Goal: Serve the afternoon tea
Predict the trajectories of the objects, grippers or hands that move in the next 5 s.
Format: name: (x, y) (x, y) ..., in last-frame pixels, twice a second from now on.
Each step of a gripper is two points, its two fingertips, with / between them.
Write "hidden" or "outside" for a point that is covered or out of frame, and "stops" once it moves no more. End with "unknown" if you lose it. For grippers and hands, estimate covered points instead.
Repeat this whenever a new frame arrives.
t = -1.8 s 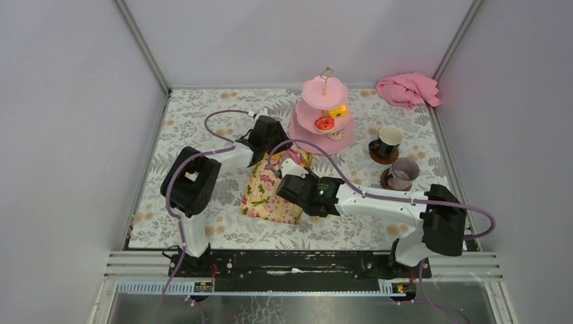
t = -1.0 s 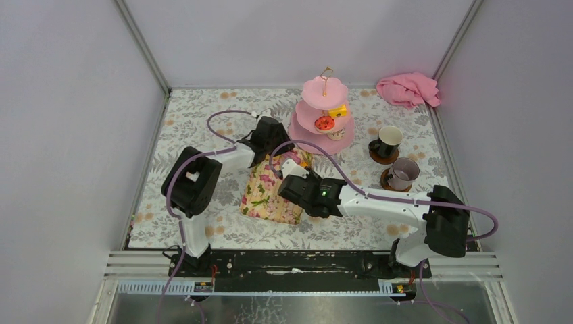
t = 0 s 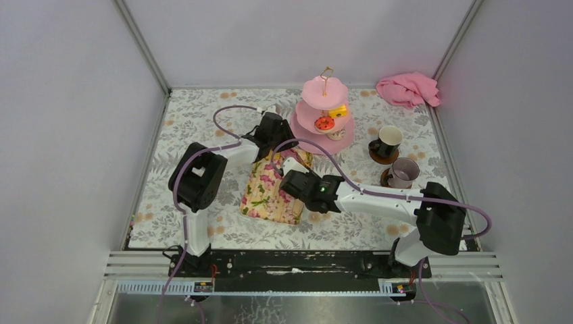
metal tongs: (297, 183) (296, 182) (299, 176) (300, 159) (305, 148) (322, 122) (322, 115) (319, 125) (313, 158) (305, 182) (302, 191)
small pink cake with red topping: (279, 171) (278, 169) (280, 161) (279, 141) (282, 132) (294, 118) stops
left gripper: (291, 140)/(295, 145) (279, 122)/(282, 127) (272, 126)/(275, 132) (269, 127)/(271, 132) (267, 128)/(269, 134) (265, 129)/(268, 135) (265, 130)/(267, 135) (266, 131)/(267, 137) (266, 134)/(268, 139) (267, 136)/(270, 141) (277, 137)/(280, 143)
right gripper: (293, 189)/(304, 183) (292, 187)/(303, 182) (295, 183)/(306, 177) (299, 169)/(310, 163) (305, 161)/(316, 156) (321, 142)/(334, 138) (320, 137)/(332, 135) (317, 147)/(329, 145) (311, 173)/(323, 170) (302, 194)/(314, 190) (299, 203)/(311, 199)

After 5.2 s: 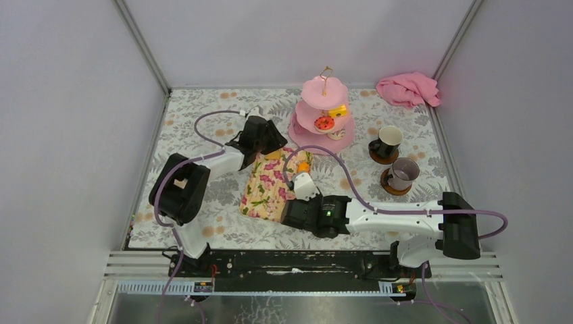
left gripper: (283, 138)/(286, 143) (291, 145)/(295, 151) (295, 150)/(298, 155) (297, 153)/(299, 158) (297, 154)/(300, 159) (296, 154)/(299, 159) (294, 152)/(298, 158) (291, 147)/(295, 153) (288, 146)/(292, 151) stops

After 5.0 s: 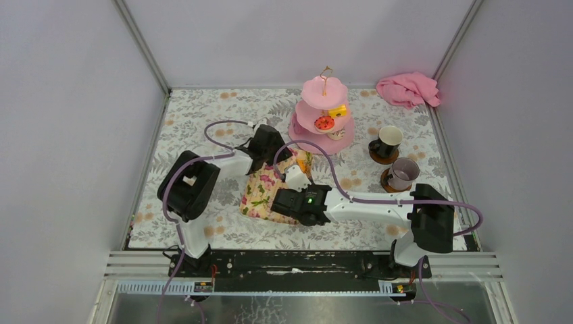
left gripper: (287, 150)/(291, 156) (290, 152)/(293, 157) (291, 152)/(294, 158) (286, 148)/(288, 153) (279, 142)/(282, 147) (276, 139)/(278, 143) (276, 144)/(279, 149) (282, 148)/(284, 154) (286, 152)/(289, 157) stops

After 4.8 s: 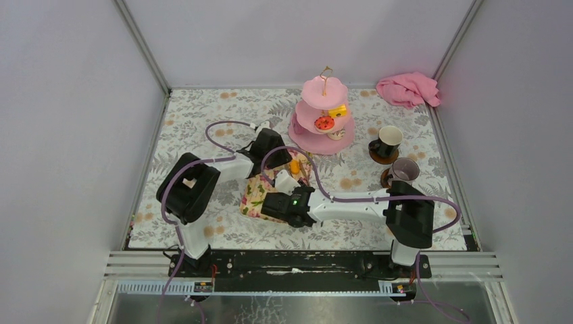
metal tongs: (306, 192) (308, 192) (309, 193) (308, 193) (307, 194) (307, 195) (306, 195) (310, 198) (312, 201) stops
left gripper: (289, 155)/(292, 160) (286, 152)/(289, 157) (278, 146)/(280, 152) (273, 145)/(276, 150) (281, 150)/(283, 155) (285, 153)/(287, 158) (286, 153)/(288, 158) (281, 153)/(284, 158) (277, 153)/(279, 158) (276, 155)/(278, 160) (248, 136)/(267, 153)
right gripper: (303, 204)/(314, 200) (304, 204)/(316, 200) (306, 205)/(317, 200) (305, 205)/(317, 200) (305, 206)/(316, 201) (305, 207)/(316, 202) (305, 208)/(316, 202) (308, 209)/(318, 203) (311, 210)/(321, 204) (302, 210)/(325, 189) (306, 201)/(344, 176)

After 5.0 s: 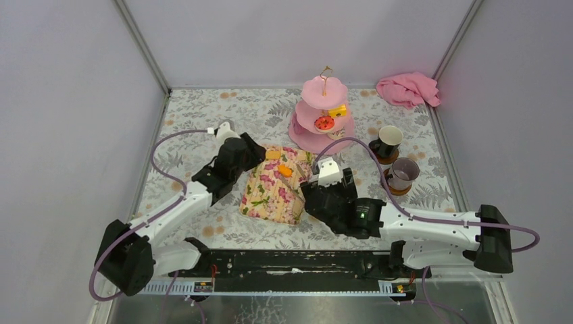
metal tongs: (313, 203) (313, 203) (313, 203) (313, 203) (315, 202) (315, 200) (312, 198) (310, 194) (309, 190) stops
right gripper: (306, 200)/(346, 175) (318, 218)/(347, 186) (315, 232)/(339, 192) (314, 230)/(337, 195) (317, 221)/(330, 206) (318, 216)/(329, 207) (314, 213)/(325, 204) (311, 208)/(322, 199) (310, 203)/(321, 194) (310, 202)/(321, 193) (311, 197)/(321, 189)

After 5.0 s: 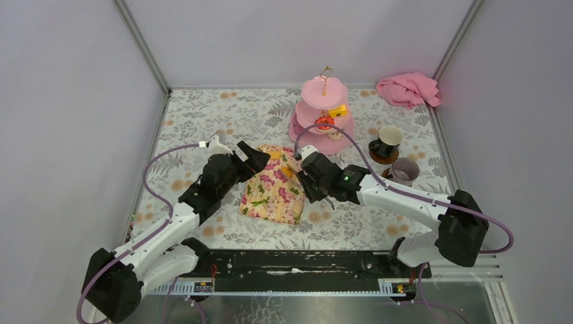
metal tongs: (311, 186) (313, 178) (322, 159) (332, 137) (332, 126) (331, 119) (330, 116) stops
orange fish-shaped pastry: (286, 172) (289, 159) (298, 133) (314, 105) (315, 97) stops
right gripper: (311, 197)/(321, 189) (315, 189)/(325, 181) (322, 174)/(334, 166) (332, 156)/(344, 149) (330, 143)/(343, 136) (329, 133)/(342, 128) (329, 130)/(341, 124) (327, 128)/(340, 123) (326, 127)/(338, 123) stops

